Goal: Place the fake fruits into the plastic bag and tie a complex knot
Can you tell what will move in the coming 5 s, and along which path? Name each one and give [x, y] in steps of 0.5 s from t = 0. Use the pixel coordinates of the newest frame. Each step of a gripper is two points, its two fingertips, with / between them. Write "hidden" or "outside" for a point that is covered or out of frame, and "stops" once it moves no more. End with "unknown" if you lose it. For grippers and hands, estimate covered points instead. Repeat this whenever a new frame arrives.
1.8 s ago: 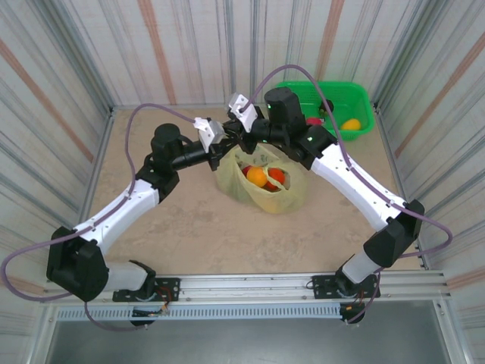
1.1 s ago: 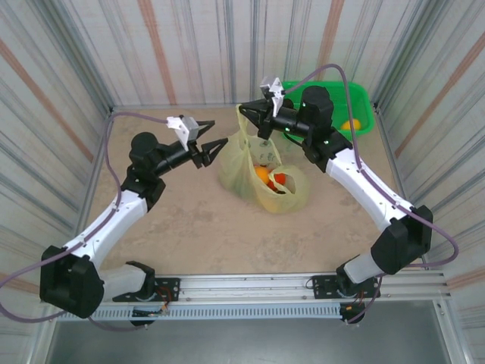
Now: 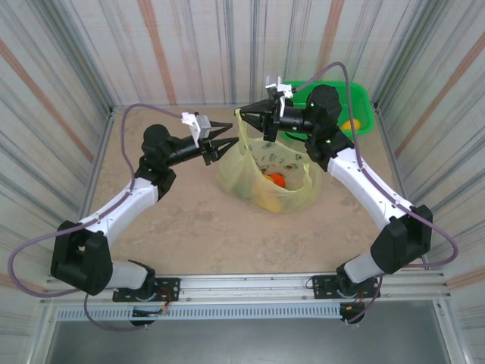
yellow-green plastic bag: [266, 172] [263, 175] [259, 178] [258, 179] [262, 175] [270, 167] [261, 169] [260, 171] [258, 172] [257, 175] [255, 177]
round orange fruit: [263, 181] [261, 181] [259, 181] [258, 180] [261, 181] [267, 183] [258, 187] [255, 188] [254, 188] [251, 187] [249, 187]
red-orange fruit: [277, 181] [276, 181] [275, 181] [274, 180] [275, 181] [278, 183] [272, 185] [270, 183] stops
robot's left gripper: [232, 126]/[238, 139] [243, 131]/[243, 131] [236, 131]/[236, 131] [235, 132]/[236, 132] [233, 133]/[233, 133] [213, 122]/[229, 136] [222, 124]/[239, 151] [223, 122]/[241, 144] [230, 125]/[242, 142] [242, 139]/[242, 140] [241, 144]/[241, 144]
robot's right gripper: [235, 113]/[235, 113] [235, 122]/[237, 116] [240, 136]/[245, 124] [232, 135]/[239, 123] [238, 123]/[238, 123] [242, 102]/[242, 102] [233, 118]/[233, 118] [231, 120]/[231, 120] [227, 128]/[227, 128] [226, 130]/[226, 130] [262, 124]/[262, 124]

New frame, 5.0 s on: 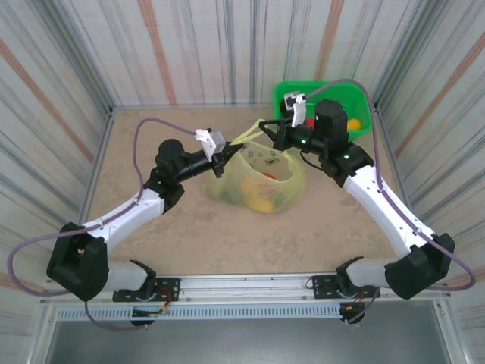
yellow-green plastic bag: [255, 177] [253, 176] [246, 174] [245, 174] [247, 171] [246, 175] [246, 178] [246, 180] [246, 182] stops
robot's left gripper: [241, 144]/[241, 144] [233, 144]/[233, 144] [219, 139]/[219, 139] [220, 139]/[220, 139] [222, 141]/[222, 141] [229, 142]/[229, 142] [242, 151]/[242, 151] [246, 156]/[247, 157] [246, 154]/[248, 161] [248, 159]/[249, 163] [249, 161]/[249, 161]
robot's right gripper: [262, 124]/[262, 124] [276, 106]/[288, 102] [282, 156]/[298, 134] [269, 158]/[281, 136] [263, 132]/[266, 126] [260, 143]/[260, 143] [254, 151]/[254, 151] [249, 154]/[249, 154] [248, 158]/[248, 158] [248, 164]/[248, 164] [251, 168]/[253, 155]

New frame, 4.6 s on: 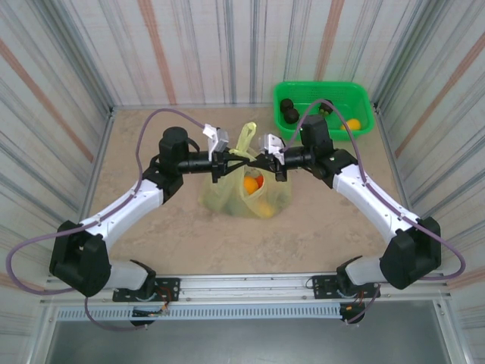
robot's right gripper: [248, 164]/[248, 164] [253, 168]/[256, 155] [258, 133]/[268, 118] [254, 137]/[260, 132] [254, 136]/[254, 135] [265, 133]/[265, 133] [266, 133]/[266, 133] [267, 134]/[267, 134] [259, 182]/[259, 182] [248, 185]/[251, 182] [257, 181]/[263, 173]

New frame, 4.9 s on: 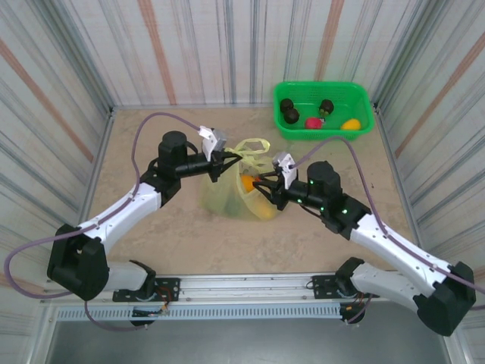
robot's right gripper: [254, 183]/[259, 177] [266, 151]/[277, 139] [259, 150]/[265, 143] [260, 146]/[264, 142] [263, 152]/[263, 152] [251, 186]/[251, 186] [242, 172]/[242, 172] [245, 169]/[245, 169] [246, 169]/[246, 169] [245, 170]/[245, 170] [243, 176]/[249, 169]

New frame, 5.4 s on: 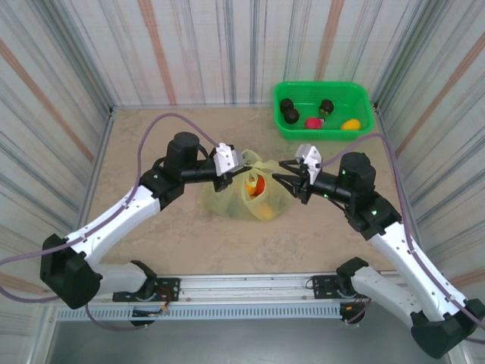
yellow-green plastic bag: [247, 190] [246, 191] [246, 194] [246, 196] [245, 197] stops
round orange fruit: [248, 186] [249, 189] [250, 193] [250, 196] [250, 197] [249, 198] [249, 198] [249, 198] stops
robot's left gripper: [249, 167]/[250, 168] [250, 170]/[250, 170] [255, 178]/[255, 178] [253, 176]/[253, 176] [250, 175]/[250, 176] [250, 175]/[250, 175] [249, 175]/[249, 176] [249, 172]/[250, 181] [236, 160]/[240, 184] [235, 139]/[241, 151] [248, 165]/[251, 177]
robot's right gripper: [272, 176]/[278, 165] [260, 180]/[264, 162] [252, 183]/[253, 168] [249, 180]/[249, 176] [249, 174]/[249, 173] [249, 175]/[249, 172] [246, 178]/[246, 173] [246, 173]/[246, 173] [248, 165]/[248, 165] stops

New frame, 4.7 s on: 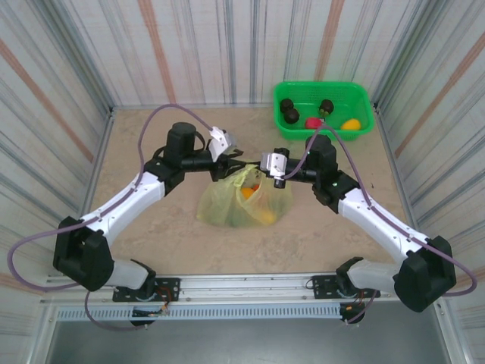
robot's left gripper: [243, 155]/[247, 165] [249, 164]/[252, 178] [247, 158]/[251, 168] [236, 149]/[243, 161] [229, 142]/[239, 158] [238, 149]/[240, 153] [239, 152]/[239, 152] [237, 157]/[237, 157] [235, 163]/[235, 163] stops
robot's right gripper: [249, 165]/[249, 165] [249, 165]/[249, 165] [243, 164]/[243, 164] [238, 158]/[238, 158] [236, 156]/[236, 156] [236, 156]/[236, 156] [238, 160]/[241, 153] [249, 171]/[252, 163] [257, 175]/[261, 169] [236, 193]/[241, 189] [233, 189]/[236, 187]

